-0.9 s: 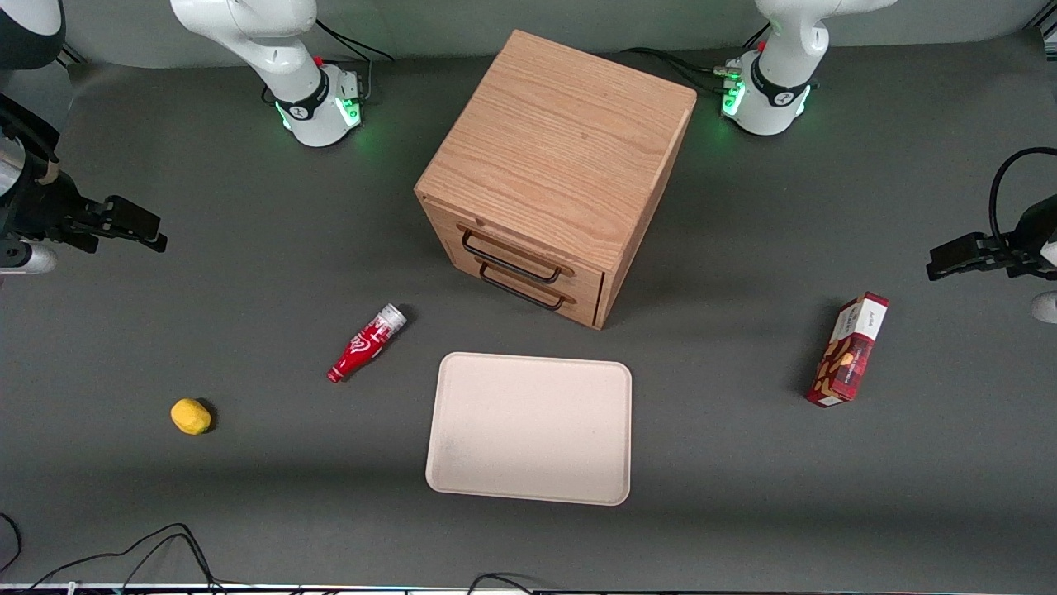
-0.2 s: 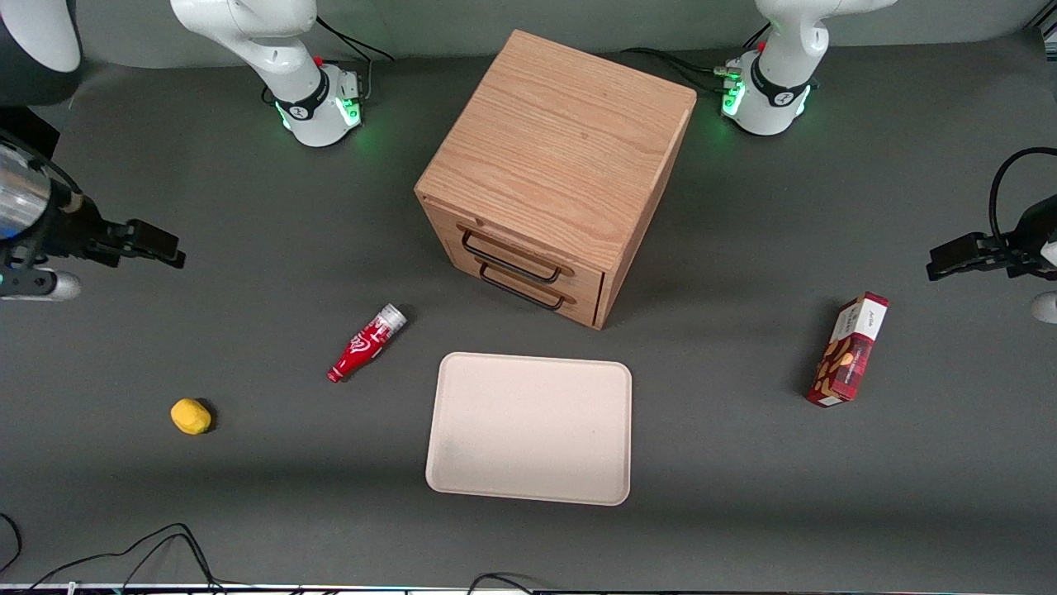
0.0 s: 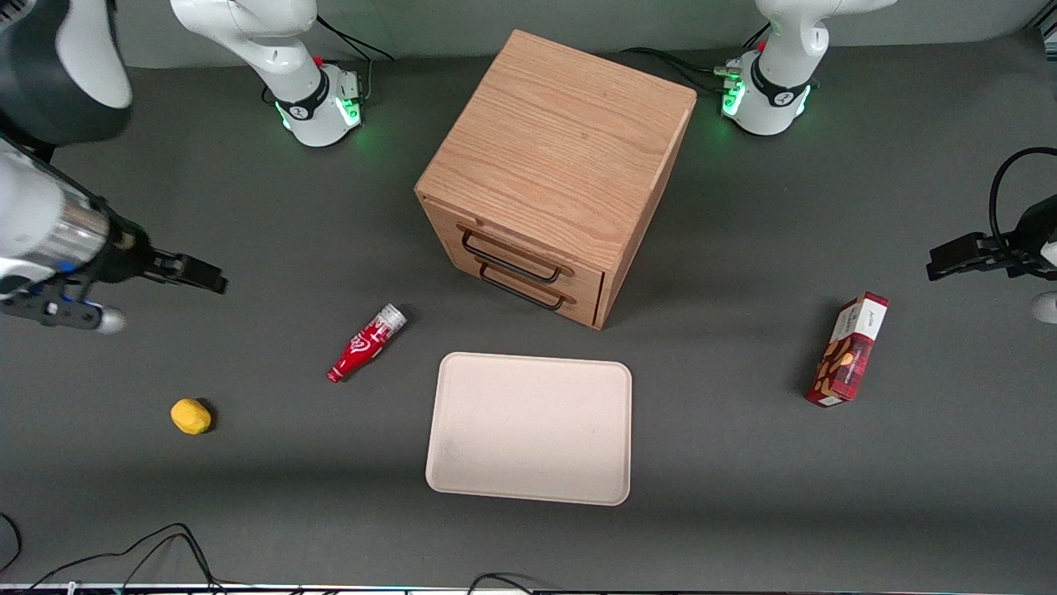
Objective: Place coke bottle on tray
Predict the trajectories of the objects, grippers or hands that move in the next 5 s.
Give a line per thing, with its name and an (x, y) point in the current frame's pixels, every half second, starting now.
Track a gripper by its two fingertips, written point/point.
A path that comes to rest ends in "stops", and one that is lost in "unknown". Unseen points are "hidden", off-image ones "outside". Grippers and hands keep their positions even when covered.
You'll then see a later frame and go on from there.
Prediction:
red coke bottle: (368, 342) (368, 342) (368, 342) (368, 342) (368, 342) (368, 342) (346, 345) (319, 349) (319, 359) (391, 386) (448, 407)
gripper: (167, 277)/(221, 286) (294, 297)/(331, 326) (334, 319)/(362, 348) (348, 329)/(375, 357) (351, 332)/(376, 359) (358, 339)/(374, 357) (354, 344)/(370, 360) (319, 347)/(340, 365) (290, 357)/(321, 368) (384, 399)/(416, 401) (436, 413)/(464, 414)

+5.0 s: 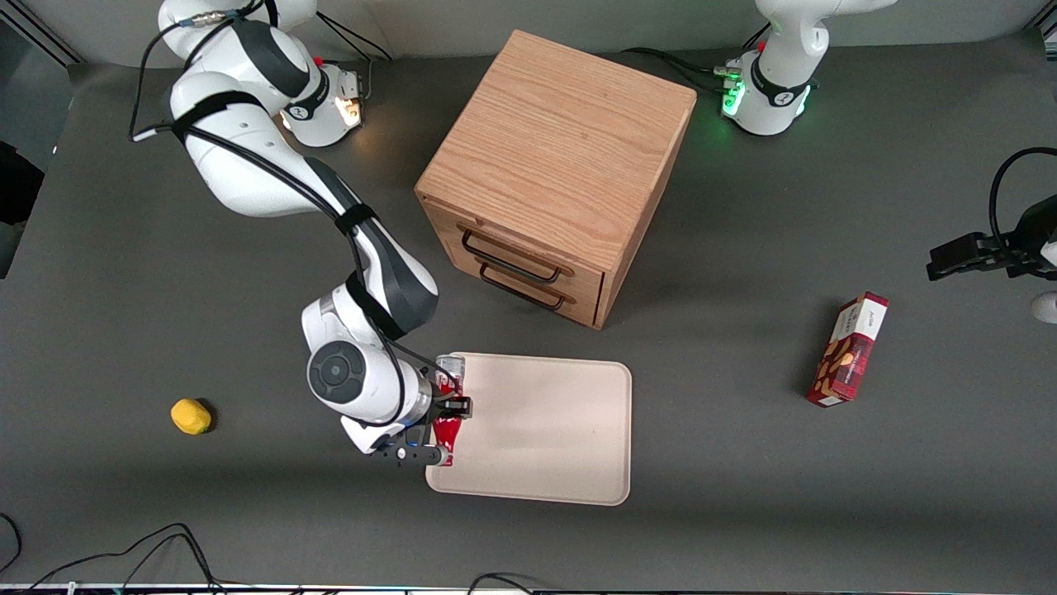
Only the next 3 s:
red coke bottle: (448, 407) (451, 421) (455, 426) (462, 426) (469, 426) (475, 426) (479, 426)
gripper: (436, 413)/(464, 414) (440, 427)/(466, 428) (439, 431)/(470, 433) (425, 439)/(469, 441) (311, 434)/(362, 441) (216, 353)/(274, 355) (150, 252)/(208, 254)

